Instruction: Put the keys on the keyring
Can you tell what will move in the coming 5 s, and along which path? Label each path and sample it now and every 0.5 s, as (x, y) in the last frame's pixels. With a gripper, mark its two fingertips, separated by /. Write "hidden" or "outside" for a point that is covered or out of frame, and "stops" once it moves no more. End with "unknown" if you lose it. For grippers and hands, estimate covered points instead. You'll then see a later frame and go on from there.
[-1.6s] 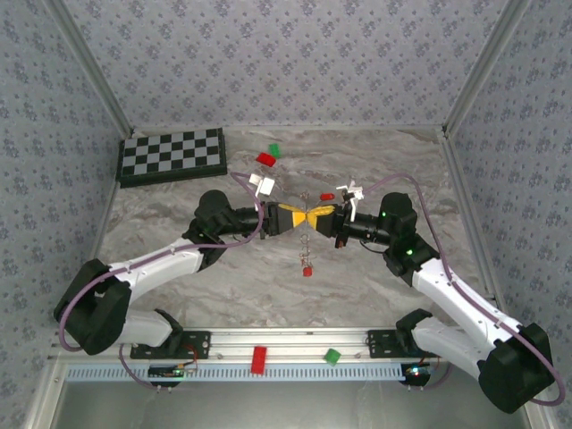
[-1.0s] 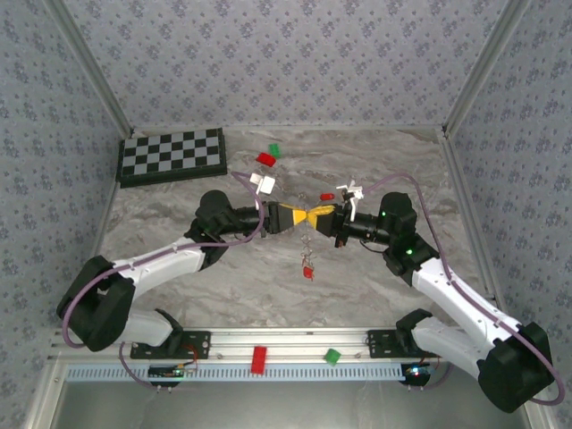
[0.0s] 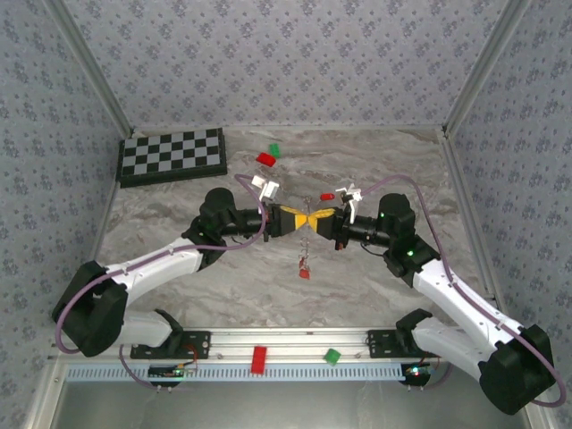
large metal keyring with small rings: (305, 227) (304, 228) (303, 229) (301, 228) (296, 227) (282, 220) (275, 217) (273, 217) (273, 219) stops
key with red tag: (305, 272) (303, 273) (302, 275) (300, 277) (298, 275) (293, 261) (290, 253) (288, 252) (288, 255) (288, 257) (287, 260)
robot's left gripper: (306, 216)/(306, 217) (307, 217)/(307, 217) (306, 220)/(306, 220) (304, 220)/(304, 220) (298, 220)/(298, 220) (283, 212)/(283, 212) (271, 208)/(271, 208) (269, 211)/(269, 211) stops
robot's right gripper: (309, 219)/(309, 219) (309, 218)/(309, 218) (308, 220)/(312, 215) (309, 218)/(314, 213) (325, 211)/(332, 207) (327, 214)/(344, 212) (328, 206)/(344, 206) (326, 198)/(336, 198) (317, 193)/(327, 194) (319, 194)/(323, 194) (324, 199)/(324, 199)

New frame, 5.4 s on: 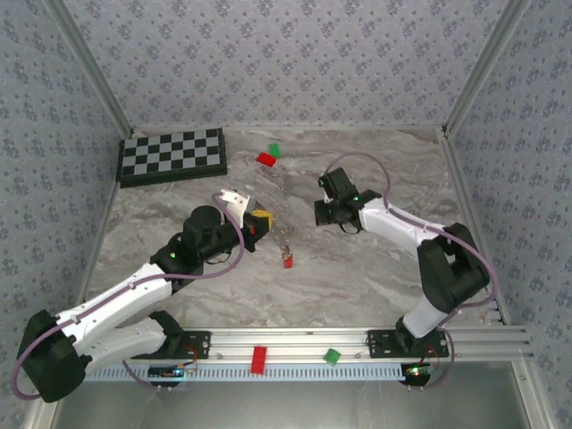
key with red tag: hidden (322, 244) (323, 243) hidden hidden (324, 242) hidden hidden (336, 266) stops
robot's right gripper: (323, 212)/(323, 212) (327, 239)/(327, 239) (313, 237)/(322, 235) (315, 240)/(323, 239) (313, 241)/(322, 240) (302, 237)/(311, 236) (307, 255)/(316, 254) (327, 266)/(339, 265) (348, 270)/(356, 274) (338, 266)/(346, 269) (341, 270)/(345, 272)

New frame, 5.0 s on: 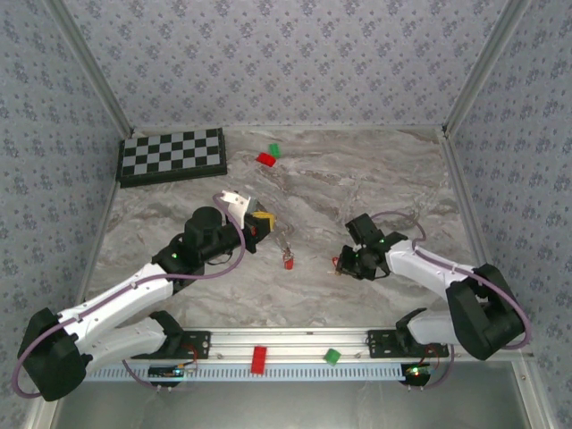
key with red tag: (337, 265) (337, 266) (341, 261) hidden (346, 272) (343, 258) (334, 249) (333, 247) (335, 246) (332, 239) (329, 232)
robot's right gripper: (341, 270)/(345, 272) (342, 270)/(345, 271) (343, 260)/(343, 260) (350, 250)/(350, 250) (347, 264)/(347, 264) (345, 251)/(345, 251) (339, 238)/(339, 238) (341, 247)/(341, 247) (343, 237)/(343, 237) (339, 224)/(339, 224) (330, 218)/(330, 218)

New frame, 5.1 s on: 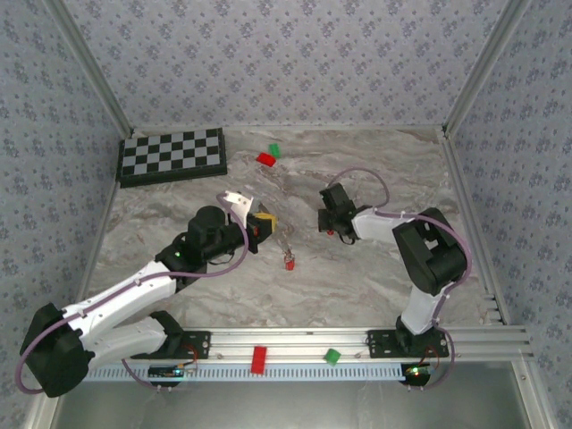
robot's right gripper: (329, 218)/(329, 218) (326, 220)/(326, 220) (321, 222)/(326, 222) (322, 205)/(332, 206) (320, 212)/(329, 210) (319, 223)/(327, 217) (321, 228)/(330, 222) (326, 229)/(330, 226) stops

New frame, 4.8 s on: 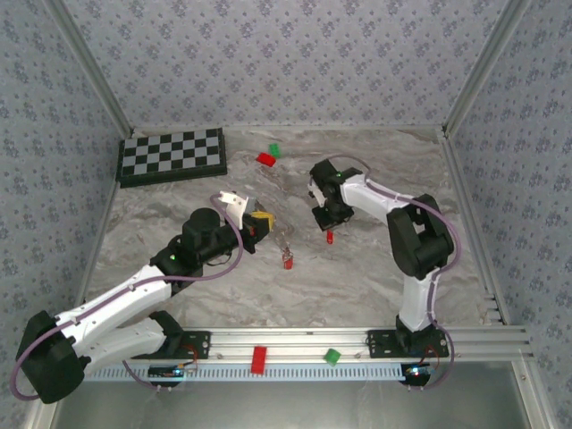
key with red tag: (330, 235) (322, 231) hidden hidden hidden (317, 228) stops
robot's right gripper: (328, 225)/(328, 225) (323, 221)/(323, 221) (323, 218)/(323, 218) (320, 217)/(320, 217) (314, 210)/(328, 208) (314, 191)/(324, 190) (315, 210)/(323, 209) (316, 218)/(323, 216) (318, 222)/(322, 220) stops

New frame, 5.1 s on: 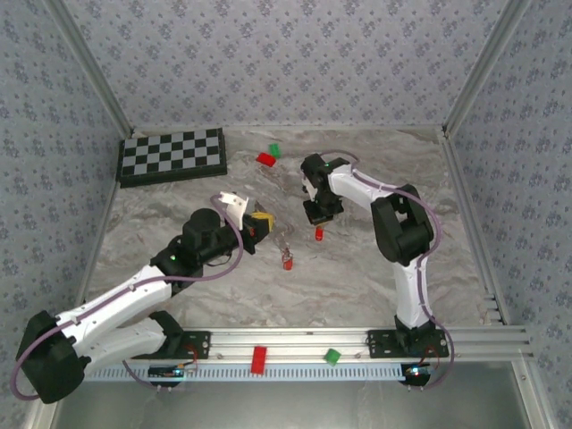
robot's right gripper: (319, 223)/(319, 223) (318, 219)/(318, 219) (317, 218)/(317, 218) (314, 217)/(314, 217) (306, 205)/(320, 204) (308, 193)/(317, 193) (311, 212)/(319, 211) (313, 217)/(319, 217) (312, 219)/(318, 219) stops

